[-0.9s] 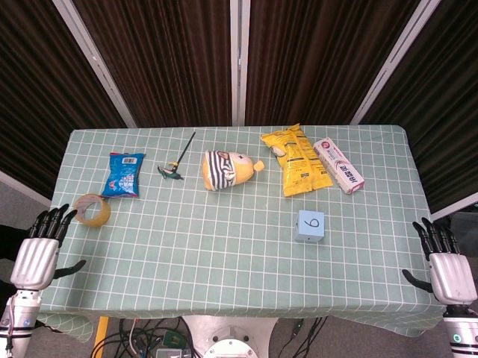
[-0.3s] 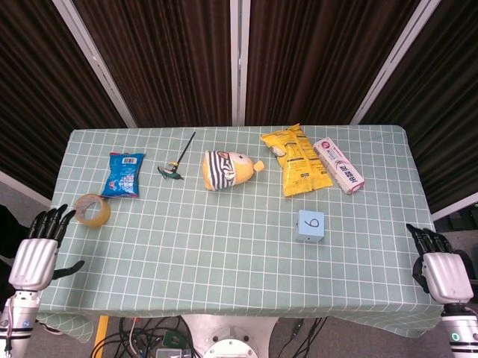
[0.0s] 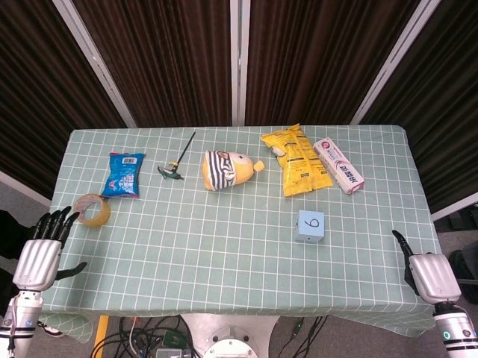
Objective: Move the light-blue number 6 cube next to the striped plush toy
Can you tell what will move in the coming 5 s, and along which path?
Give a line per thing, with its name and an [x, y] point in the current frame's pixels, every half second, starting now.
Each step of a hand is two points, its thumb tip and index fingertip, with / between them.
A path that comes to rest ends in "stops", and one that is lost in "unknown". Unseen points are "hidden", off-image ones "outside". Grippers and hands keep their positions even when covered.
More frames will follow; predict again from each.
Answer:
light-blue number 6 cube: [310, 226] [310, 226] [305, 227] [292, 223] [284, 220] [283, 219] [282, 216] [281, 211] [281, 208] stops
left robot hand: [86, 264]/[78, 213] [81, 265]/[73, 214] [78, 265]/[69, 214] [76, 264]/[66, 214] [71, 265]/[60, 214] [68, 265]/[57, 214] [68, 264]/[58, 213] [65, 264]/[54, 213] [59, 265]/[46, 214] [57, 265]/[44, 214] [62, 265]/[50, 214]
right robot hand: [412, 265]/[394, 231] [368, 253]/[344, 227] [340, 252]/[317, 233] [321, 250]/[296, 233] [301, 244]/[278, 231] [289, 238]/[271, 229] [286, 229]/[271, 220] [281, 219]/[267, 211] [279, 211]/[266, 202] [277, 205]/[262, 193] [289, 205]/[265, 182]

